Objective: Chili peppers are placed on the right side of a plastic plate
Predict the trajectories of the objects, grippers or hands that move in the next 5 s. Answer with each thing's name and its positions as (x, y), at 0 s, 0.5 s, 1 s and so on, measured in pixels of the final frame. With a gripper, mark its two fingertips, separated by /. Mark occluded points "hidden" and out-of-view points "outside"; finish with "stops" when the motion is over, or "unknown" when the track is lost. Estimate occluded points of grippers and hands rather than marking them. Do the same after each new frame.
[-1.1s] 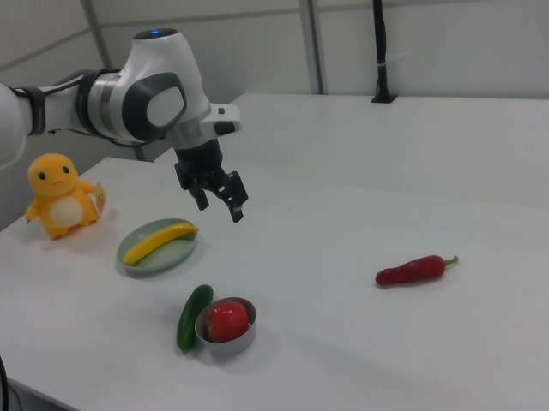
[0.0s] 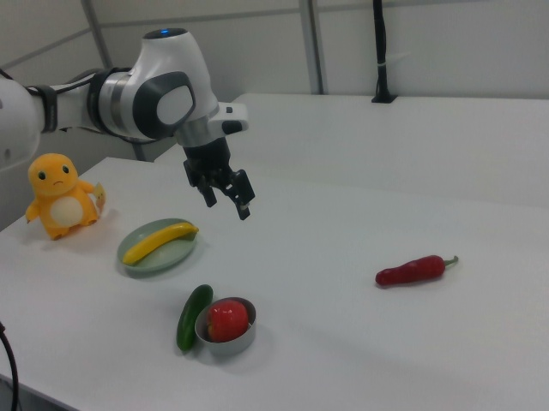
red chili pepper: (415, 271) (415, 271) (415, 271) (415, 271) (415, 271) (415, 271) (415, 270) (416, 270) (412, 247) (369, 216) (316, 217)
gripper: (244, 217)/(214, 206) (269, 219)/(241, 204) (334, 230)/(315, 206) (399, 258)/(386, 227) (411, 267)/(399, 237) (413, 274)/(401, 244) (414, 287)/(404, 264) (415, 284)/(410, 273) (417, 267)/(412, 256) (383, 229)/(377, 219) (300, 219)/(290, 213)

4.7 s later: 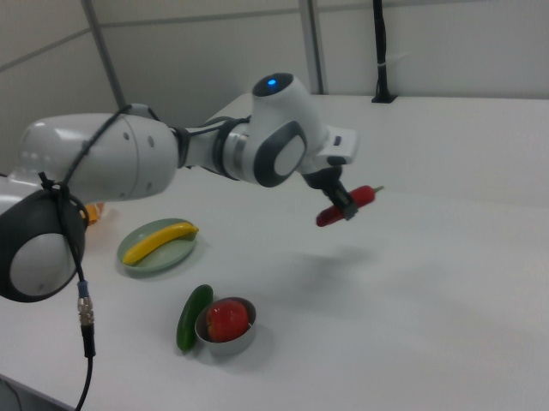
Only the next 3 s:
red chili pepper: (348, 205) (298, 224) (248, 244) (216, 257) stops
gripper: (353, 219)/(345, 210) (269, 227)/(259, 222) (216, 243)/(206, 239) (223, 252)/(197, 243) (223, 238)/(195, 229) (224, 209)/(197, 202) (223, 206)/(193, 197)

